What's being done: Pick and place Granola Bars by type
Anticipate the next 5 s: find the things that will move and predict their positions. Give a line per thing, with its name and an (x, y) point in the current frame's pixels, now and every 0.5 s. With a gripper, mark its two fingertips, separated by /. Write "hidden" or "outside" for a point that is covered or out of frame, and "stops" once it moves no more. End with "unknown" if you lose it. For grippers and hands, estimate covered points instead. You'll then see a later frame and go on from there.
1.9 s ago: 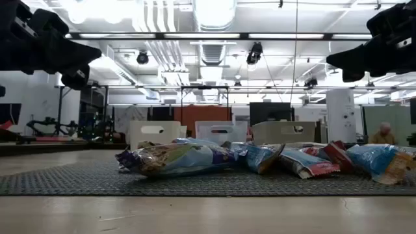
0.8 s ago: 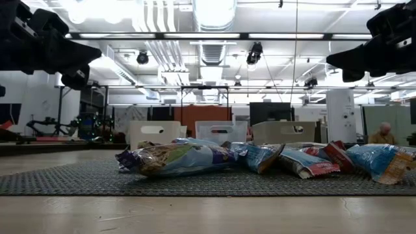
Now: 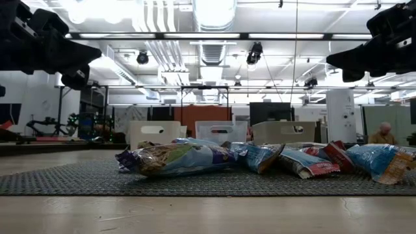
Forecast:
robot's left gripper: (100, 62)/(100, 62) (100, 62)/(100, 62) (100, 62)/(100, 62) (100, 59)/(100, 59) (99, 18)/(99, 18) outside outside outside outside outside outside
robot's right gripper: (328, 60)/(327, 60) (328, 60)/(327, 60) (328, 60)/(327, 60) (327, 54)/(327, 55) (327, 39)/(327, 40) outside outside outside outside outside outside

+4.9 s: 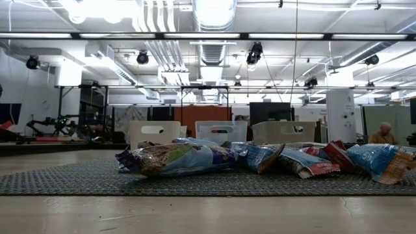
robot's left gripper: outside outside outside outside outside outside (149, 2)/outside (156, 20)/(157, 7) (166, 31)/(170, 21) (169, 58)/(175, 51) (164, 91)/(176, 89)

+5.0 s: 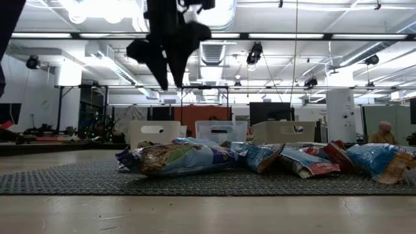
light blue wrapped granola bar: (166, 148) (166, 148) (166, 148) (166, 148) (166, 148) (165, 148) (164, 148) (161, 147) (159, 146) (167, 115) (175, 85)
robot's left gripper: (164, 91)/(176, 89) (166, 117)/(179, 117) (166, 132)/(180, 134) (176, 138)/(190, 140) (173, 142)/(186, 144) (168, 143)/(181, 146) (167, 147)/(180, 150) (170, 149)/(177, 151) (171, 148)/(175, 149) (175, 121)/(178, 121) (191, 78)/(194, 78)

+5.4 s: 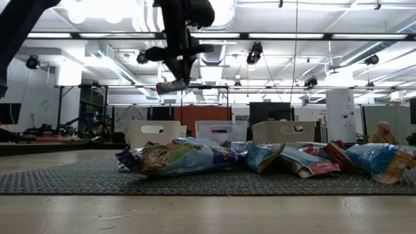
light blue wrapped granola bar: (172, 86) (163, 96) (158, 104) (155, 111) (153, 118) (152, 121) hidden hidden hidden hidden hidden
robot's left gripper: (180, 85)/(184, 85) (169, 91)/(172, 91) (165, 98)/(168, 98) (158, 111)/(161, 111) (154, 118)/(157, 118) (154, 118)/(158, 118) (155, 118)/(158, 118) (155, 118)/(158, 118) (155, 118)/(158, 118) (151, 118)/(160, 119) (152, 119)/(161, 118)

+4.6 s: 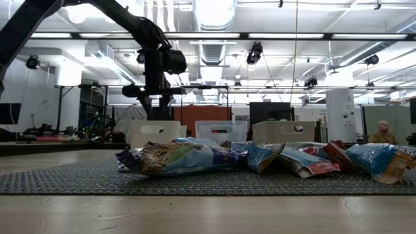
robot's left gripper: (151, 119)/(160, 119) (153, 119)/(161, 119) (155, 118)/(156, 118) (155, 116)/(155, 116) (160, 85)/(160, 85) (166, 51)/(166, 51) (166, 28)/(166, 28) outside outside outside outside

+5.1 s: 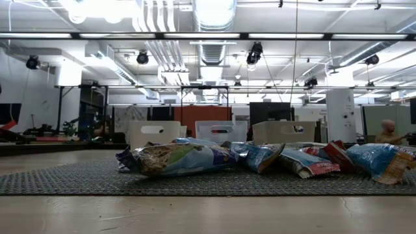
robot's right gripper: outside (279, 1)/(279, 2) (281, 34)/(281, 35) (280, 60)/(281, 61) (295, 76)/(295, 76) (293, 74)/(295, 78) (294, 85)/(297, 89) (299, 114)/(301, 115) (295, 126)/(296, 127) (289, 127)/(291, 128) (297, 137)/(298, 137)

